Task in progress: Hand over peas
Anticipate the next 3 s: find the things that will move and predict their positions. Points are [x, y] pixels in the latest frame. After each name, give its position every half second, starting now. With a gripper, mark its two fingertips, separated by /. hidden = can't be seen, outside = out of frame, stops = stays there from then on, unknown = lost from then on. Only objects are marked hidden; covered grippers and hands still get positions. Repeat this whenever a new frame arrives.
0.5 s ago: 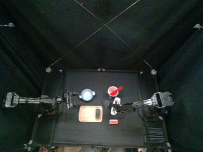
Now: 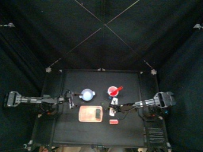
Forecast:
robot's left gripper: [83, 96]/[83, 103] [91, 101]/[91, 109] [97, 100]/[96, 108] [98, 100]/[99, 107] [98, 99]/[99, 106] stops
robot's right gripper: [107, 108]/[108, 103] [102, 107]/[103, 102] [101, 107]/[102, 102] stops

